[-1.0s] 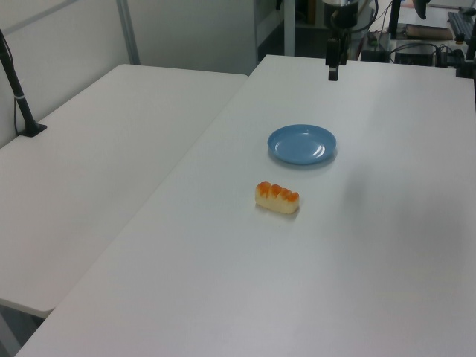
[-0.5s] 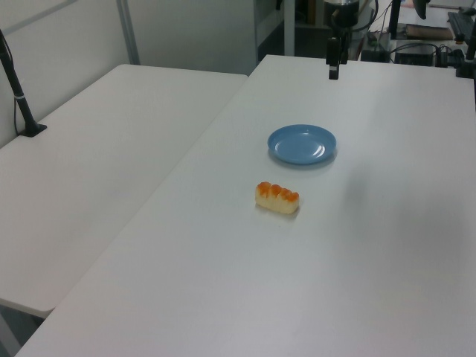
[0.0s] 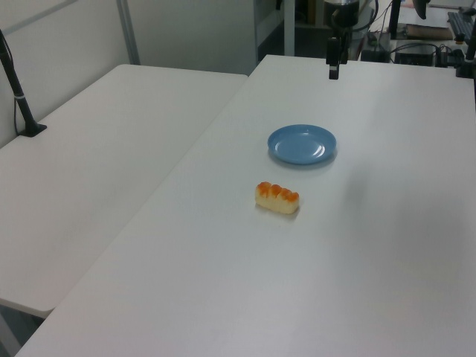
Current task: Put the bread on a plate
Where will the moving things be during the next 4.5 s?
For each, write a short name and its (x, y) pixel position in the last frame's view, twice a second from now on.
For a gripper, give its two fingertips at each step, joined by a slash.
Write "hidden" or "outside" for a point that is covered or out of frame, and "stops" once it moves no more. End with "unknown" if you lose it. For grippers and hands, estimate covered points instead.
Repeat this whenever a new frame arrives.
bread loaf with orange top: (277, 198) (277, 198) (277, 198) (277, 198) (279, 196) (282, 169) (299, 129) (311, 140) stops
gripper: (342, 65)/(333, 79) (342, 67)/(333, 81) (322, 96)/(309, 110) (296, 154)/(281, 172) (289, 186)/(275, 205) (281, 184)/(277, 189) (305, 124)/(302, 131) (312, 121)/(303, 139) (323, 93)/(310, 112) (351, 48)/(338, 62)

